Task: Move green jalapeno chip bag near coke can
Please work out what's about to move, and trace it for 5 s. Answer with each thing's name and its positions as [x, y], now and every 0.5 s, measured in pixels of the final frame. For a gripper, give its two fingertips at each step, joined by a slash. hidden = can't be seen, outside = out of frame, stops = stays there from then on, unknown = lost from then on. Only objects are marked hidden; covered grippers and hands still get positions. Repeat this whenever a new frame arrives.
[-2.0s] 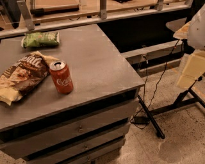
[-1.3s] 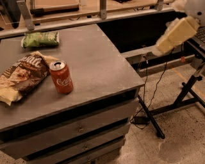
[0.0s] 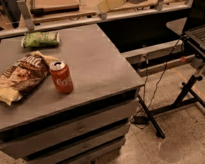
robot gripper with yellow fingers: [97, 10]/[107, 0] [87, 22]/[97, 12] [76, 32]/[85, 22] [63, 37]/[72, 26] [53, 39]/[62, 28] [47, 44]/[55, 32] [43, 47]/[51, 33] [47, 45]/[52, 36] [58, 41]/[61, 35] [69, 38]/[70, 34] [71, 36]/[72, 32]

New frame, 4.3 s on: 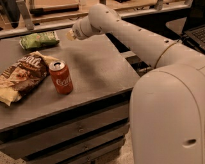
green jalapeno chip bag: [40, 40] [40, 40] [40, 40] [40, 40] [40, 40] [40, 40] [40, 40] [38, 39] [43, 38] [52, 35] [65, 28]
robot gripper with yellow fingers: [69, 38]/[70, 34] [70, 37]/[71, 33] [72, 35]/[73, 31] [68, 34]/[71, 29] [55, 40]/[62, 30] [46, 45]/[54, 33] [43, 46]/[51, 33] [45, 42]/[49, 36] [51, 40]/[54, 35] [60, 36]/[63, 31] [72, 29]/[75, 24]

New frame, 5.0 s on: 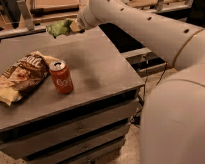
green jalapeno chip bag: [65, 28] [68, 38] [71, 48] [74, 56] [80, 60] [85, 62] [87, 61] [89, 61] stops
robot gripper with yellow fingers: [72, 29]/[75, 24] [75, 38]/[78, 34] [78, 48]/[82, 45] [81, 57]/[85, 53] [86, 61]/[90, 57] [91, 63]/[95, 59] [93, 63]/[98, 59] [90, 61]/[101, 56] [78, 60]/[108, 52] [87, 56]/[118, 48] [100, 53]/[131, 45]

